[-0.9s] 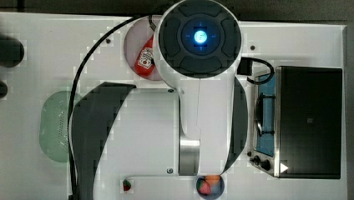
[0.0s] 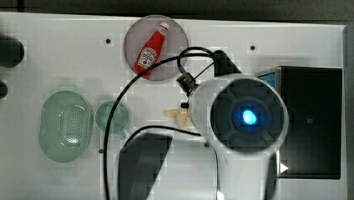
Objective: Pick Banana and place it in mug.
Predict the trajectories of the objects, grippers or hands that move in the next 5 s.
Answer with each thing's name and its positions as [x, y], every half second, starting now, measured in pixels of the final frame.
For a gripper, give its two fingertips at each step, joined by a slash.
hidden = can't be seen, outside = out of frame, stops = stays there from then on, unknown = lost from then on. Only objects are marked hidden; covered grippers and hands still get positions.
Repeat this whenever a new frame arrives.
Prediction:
peeled yellow banana: [180, 117] [180, 117] hidden hidden hidden hidden hidden hidden [102, 117] [98, 120] hidden
gripper: [215, 118]/[190, 89] [205, 119]/[182, 104] [198, 113]/[174, 109] [199, 128]/[178, 125] [191, 126]/[179, 125] [191, 113]/[179, 111] [191, 102]/[176, 100] [155, 103]/[138, 100] [96, 130]/[82, 127] [93, 124]/[79, 120] [118, 133]/[100, 126]

